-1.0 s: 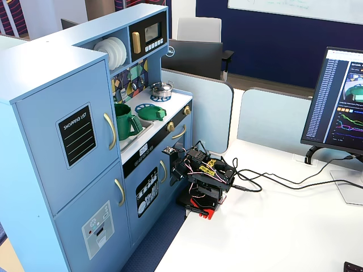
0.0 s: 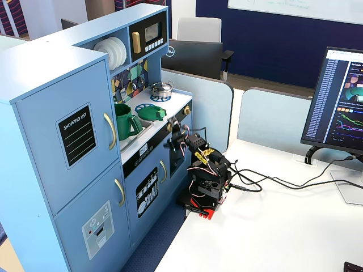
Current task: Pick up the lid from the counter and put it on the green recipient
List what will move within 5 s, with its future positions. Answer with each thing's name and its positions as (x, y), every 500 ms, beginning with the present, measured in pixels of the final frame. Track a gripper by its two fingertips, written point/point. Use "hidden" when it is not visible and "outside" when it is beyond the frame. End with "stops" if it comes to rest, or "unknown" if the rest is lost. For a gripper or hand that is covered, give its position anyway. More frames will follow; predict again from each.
green lid: (151, 113) (151, 113) (151, 113) (146, 109) (137, 102) (128, 96) (124, 100) (120, 105) (119, 108) stops
black robot gripper: (164, 146)/(166, 144) (158, 127)/(165, 124) (153, 117)/(161, 114) (148, 111)/(154, 108) (141, 104)/(146, 101) (135, 97)/(139, 95) (130, 101)/(134, 99) (126, 106)/(130, 103) (125, 109)/(129, 105) (124, 109)/(131, 103) (133, 112)/(141, 104)

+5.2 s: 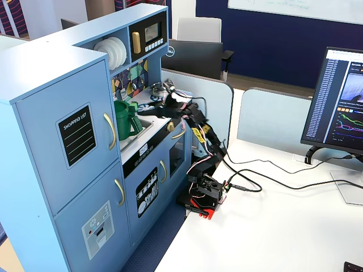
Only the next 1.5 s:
black robot gripper: (137, 113)/(145, 105) (154, 149)/(159, 144) (171, 185)/(172, 183) (171, 185)/(172, 183)

